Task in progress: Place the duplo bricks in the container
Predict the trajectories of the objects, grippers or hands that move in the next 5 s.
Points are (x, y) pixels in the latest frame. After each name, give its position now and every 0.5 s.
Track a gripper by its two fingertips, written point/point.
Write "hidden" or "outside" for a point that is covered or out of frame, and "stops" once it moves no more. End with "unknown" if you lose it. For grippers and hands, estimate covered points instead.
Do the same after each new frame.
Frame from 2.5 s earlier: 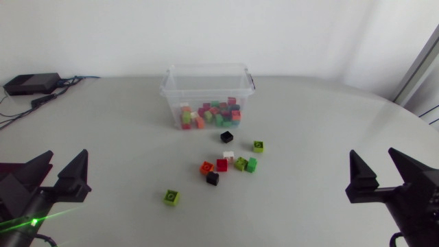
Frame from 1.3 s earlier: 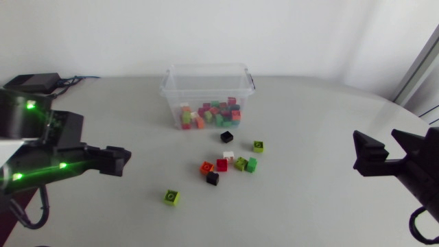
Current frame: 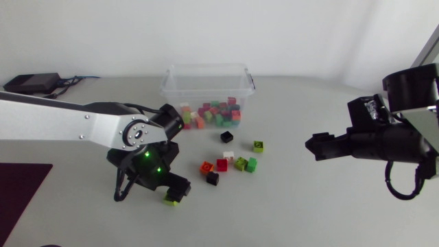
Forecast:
lime green duplo brick: (171, 198) (171, 198) (172, 198) (172, 160) (172, 121) (174, 89) (181, 82) (190, 125) (194, 161) stops
lime green duplo brick: (258, 146) (258, 146) (258, 146) (258, 146) (258, 146) (258, 146) (258, 145) (261, 131) (254, 95) (238, 72) (227, 83)
robot's left gripper: (154, 191)/(179, 203) (159, 198)/(179, 208) (166, 199)/(180, 206) (167, 192)/(176, 197) (161, 136)/(171, 141) (168, 88)/(178, 91) (176, 81)/(186, 83) (170, 76)/(193, 79) (164, 98)/(188, 107) (175, 144)/(190, 163) (177, 160)/(190, 179)
robot's right gripper: (302, 148)/(332, 144) (299, 149)/(329, 145) (298, 146)/(328, 142) (279, 149)/(302, 136) (268, 156)/(279, 138) (259, 157)/(264, 139) (257, 154)/(259, 144) (262, 143)/(264, 137) (252, 108)/(255, 102) (233, 76)/(238, 71) (226, 71)/(231, 67)

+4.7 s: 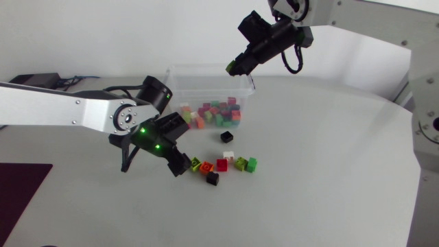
lime green duplo brick: (195, 164) (195, 164) (194, 154) (190, 129) (191, 94) (195, 62) (200, 70) (211, 96) (216, 106) stops
lime green duplo brick: (232, 68) (225, 93) (219, 110) (217, 113) stops
robot's left gripper: (175, 152)/(190, 171) (182, 160)/(194, 178) (189, 161)/(199, 174) (189, 158)/(193, 164) (184, 85)/(192, 89) (192, 64)/(200, 67) (193, 60)/(201, 62) (184, 54)/(201, 59) (179, 87)/(198, 106) (187, 147)/(192, 173) (203, 160)/(198, 185)
robot's right gripper: (229, 76)/(235, 71) (223, 69)/(230, 65) (224, 82)/(241, 71) (253, 137)/(266, 117) (254, 180)/(262, 157) (254, 186)/(262, 162) (252, 188)/(260, 165) (245, 177)/(253, 156) (246, 172)/(251, 162) (254, 162)/(257, 155) (256, 153)/(259, 144)

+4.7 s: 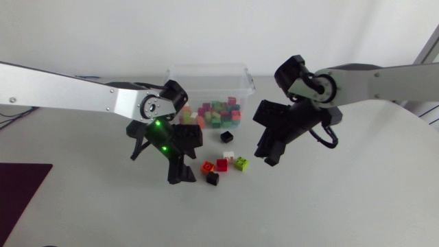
green duplo brick: hidden hidden (253, 102) (246, 80) hidden hidden (219, 109) (223, 112) stops
orange duplo brick: (207, 167) (207, 167) (207, 167) (205, 171) (195, 167) (186, 148) (188, 110) (198, 70) (202, 57) (198, 80) (195, 107)
robot's left gripper: (194, 161)/(194, 186) (206, 162)/(199, 185) (212, 163)/(206, 179) (207, 173)/(204, 181) (193, 169)/(189, 178) (185, 156)/(182, 166) (190, 92)/(192, 101) (201, 64)/(205, 71) (201, 57)/(207, 62) (191, 58)/(206, 69) (182, 86)/(193, 108)
robot's right gripper: (256, 159)/(259, 150) (254, 147)/(257, 138) (244, 107)/(249, 100) (239, 80)/(245, 75) (228, 72)/(235, 68) (212, 63)/(220, 59) (219, 73)/(238, 63) (236, 107)/(255, 93) (243, 141)/(259, 125) (235, 170)/(249, 150) (235, 176)/(247, 158)

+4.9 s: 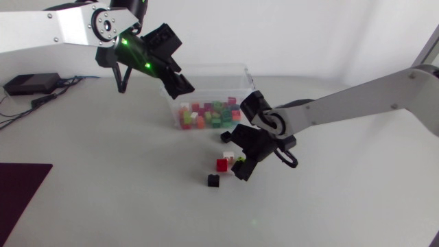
lime green duplo brick: (241, 164) hidden hidden (280, 121) (277, 95) hidden hidden hidden (223, 108) stops
black duplo brick: (213, 180) (213, 180) (213, 180) (213, 180) (213, 183) (204, 171) (192, 148) (184, 121) (183, 84) (190, 61) (199, 63)
robot's left gripper: (181, 73)/(194, 94) (196, 136)/(199, 163) (210, 168)/(208, 195) (214, 175)/(212, 200) (215, 183)/(214, 193) (206, 178)/(205, 185) (193, 150)/(193, 157) (184, 124)/(185, 131) (182, 80)/(185, 85) (192, 64)/(196, 67) (199, 62)/(204, 65)
robot's right gripper: (236, 178)/(248, 159) (237, 171)/(243, 162) (251, 153)/(256, 147) (273, 128)/(280, 122) (271, 100)/(279, 94) (253, 84)/(260, 79) (228, 71)/(236, 67) (217, 70)/(224, 66) (212, 74)/(232, 64) (230, 105)/(251, 91) (237, 141)/(255, 124)

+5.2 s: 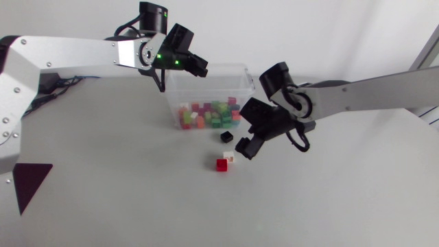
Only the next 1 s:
black duplo brick: (202, 64) (198, 83) (195, 102)
robot's left gripper: (200, 62)/(207, 67) (186, 56)/(206, 70) (180, 104)/(190, 128)
robot's right gripper: (235, 154)/(250, 135) (234, 164)/(240, 143) (229, 163)/(232, 148)

